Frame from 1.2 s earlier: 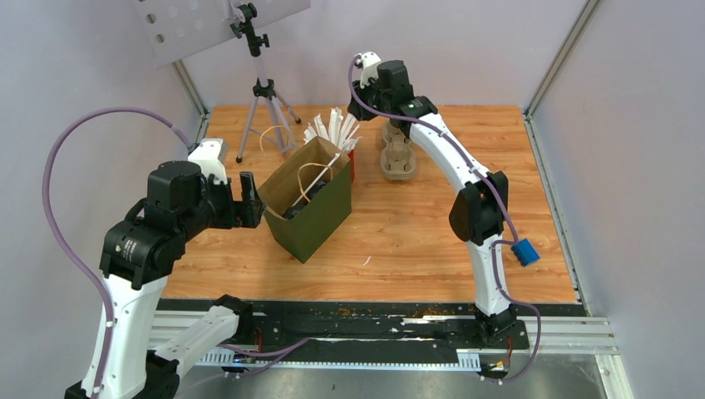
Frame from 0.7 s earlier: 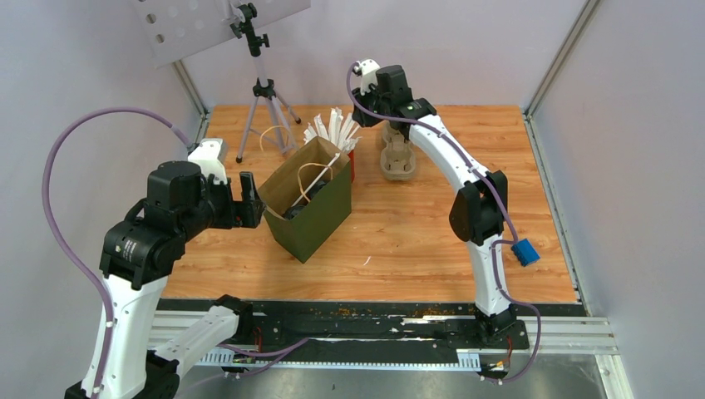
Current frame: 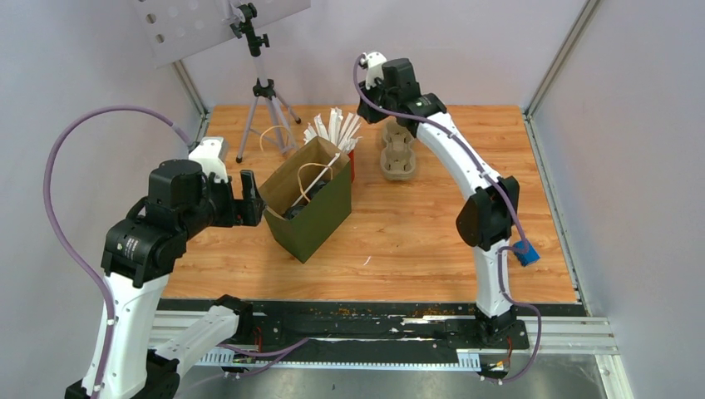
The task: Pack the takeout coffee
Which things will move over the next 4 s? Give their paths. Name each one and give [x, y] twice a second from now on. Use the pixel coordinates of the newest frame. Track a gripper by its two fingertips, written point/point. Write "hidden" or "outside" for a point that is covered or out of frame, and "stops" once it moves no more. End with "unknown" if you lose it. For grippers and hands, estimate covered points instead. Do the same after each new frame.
white paper-wrapped straw: [346, 144] [358, 120] [356, 124] [333, 151] [312, 177] [324, 175] [329, 173] stops
robot's left gripper: [228, 201]/[264, 202] [227, 195]/[264, 196] [229, 189]/[265, 190] [228, 189]/[264, 190] [223, 191]/[260, 191] [222, 190]/[259, 191] [230, 169]/[266, 172] [239, 164]/[272, 169] [244, 165]/[277, 170]
robot's right gripper: [361, 112]/[362, 111] [385, 76]/[386, 76] [387, 89]/[388, 89] [355, 120]/[356, 120] [319, 140]/[319, 140] [330, 137]/[354, 140] [399, 137]/[438, 134] [434, 158]/[473, 156] [433, 157]/[471, 156]

